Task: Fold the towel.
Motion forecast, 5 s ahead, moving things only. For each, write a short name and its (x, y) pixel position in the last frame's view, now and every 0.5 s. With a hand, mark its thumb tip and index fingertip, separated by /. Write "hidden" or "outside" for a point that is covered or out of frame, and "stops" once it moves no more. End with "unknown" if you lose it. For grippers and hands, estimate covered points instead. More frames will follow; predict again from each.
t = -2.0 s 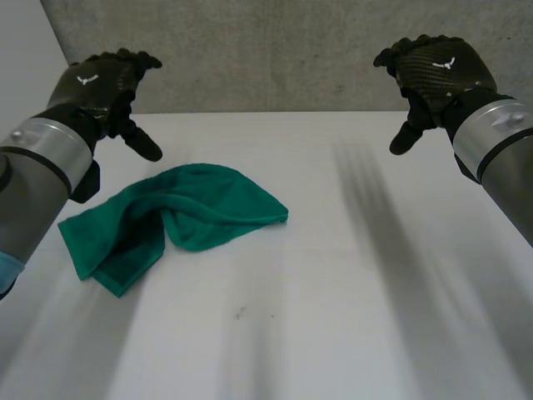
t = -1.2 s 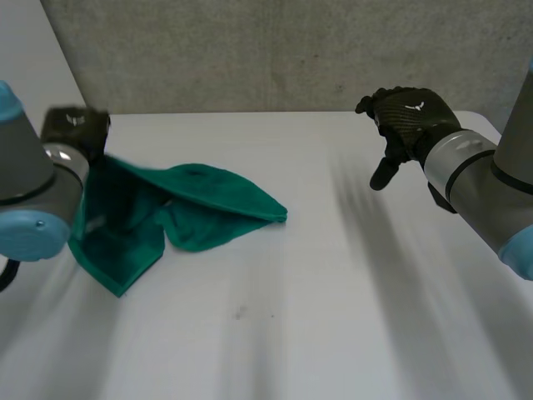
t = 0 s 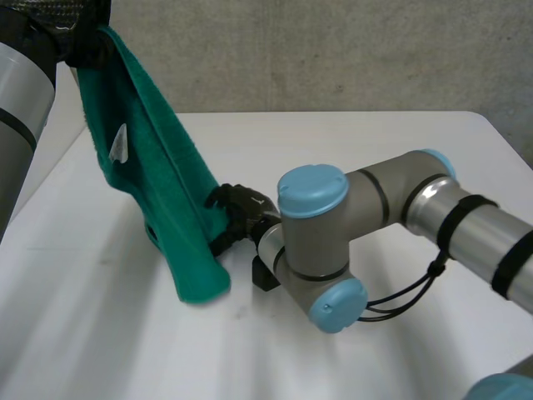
green towel: (157, 173) (187, 158) (268, 249) (269, 91) (281, 211) (280, 208) (278, 207) (283, 209) (288, 210) (291, 223) (294, 237)
left robot hand: (100, 57)/(105, 42) (58, 78)/(63, 67) (158, 233)/(167, 218) outside (158, 227)/(162, 212) (143, 213)/(148, 199) (142, 212)/(147, 198) (154, 236)/(162, 210) (166, 259)/(177, 222) (159, 262)/(172, 229) (148, 261)/(161, 235)
right robot hand: (214, 251)/(207, 204) (331, 129)/(323, 115) (366, 254)/(346, 239) outside (377, 245)/(361, 212) (399, 264)/(391, 228) (389, 258)/(384, 228) (414, 245)/(406, 220) (440, 232)/(429, 212) (451, 252)/(434, 232) (458, 280)/(436, 260)

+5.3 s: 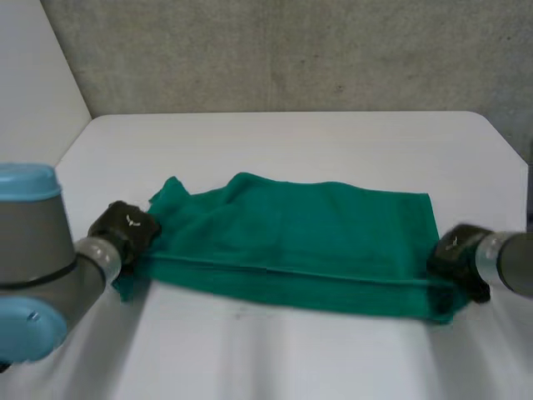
green towel: (296, 246) (278, 213) (264, 187) (263, 190) (266, 198) (274, 206) (283, 214) (284, 215) (285, 216) (327, 222) (335, 226)
left robot hand: (142, 260)/(155, 238) (146, 239)/(155, 219) (144, 227)/(150, 206) (119, 239)/(127, 215) (112, 220)/(120, 199) (136, 202)/(145, 184) (161, 184)/(171, 169) (160, 200)/(176, 163) (160, 217)/(181, 157) (155, 225)/(178, 154) (149, 223)/(173, 149)
right robot hand: (462, 298)/(436, 277) (438, 254)/(420, 236) (423, 224)/(411, 208) (436, 242)/(424, 225) (432, 244)/(419, 228) (428, 211)/(417, 196) (425, 179)/(416, 165) (428, 205)/(418, 189) (432, 230)/(420, 212) outside (340, 179)/(310, 150)

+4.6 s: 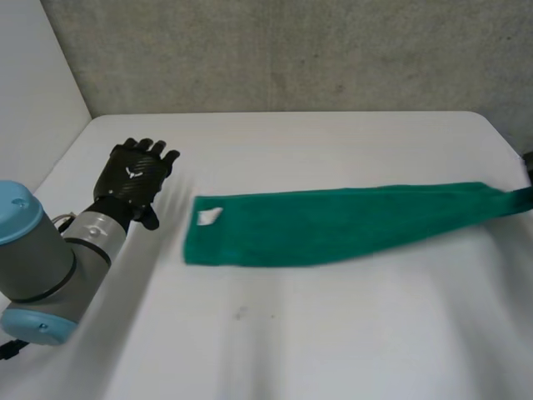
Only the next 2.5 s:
green towel: (341, 224) (333, 227) (304, 232) (289, 233) (275, 235) (269, 237)
left robot hand: (153, 225)/(177, 153) (148, 223)/(172, 148) (183, 223)/(213, 148) (191, 212)/(215, 134) (198, 202)/(217, 120) (224, 240)/(231, 169)
right robot hand: outside (340, 179)/(310, 150) (322, 238)/(286, 179) (296, 251)/(257, 195) (270, 265)/(227, 211) (292, 263)/(264, 209)

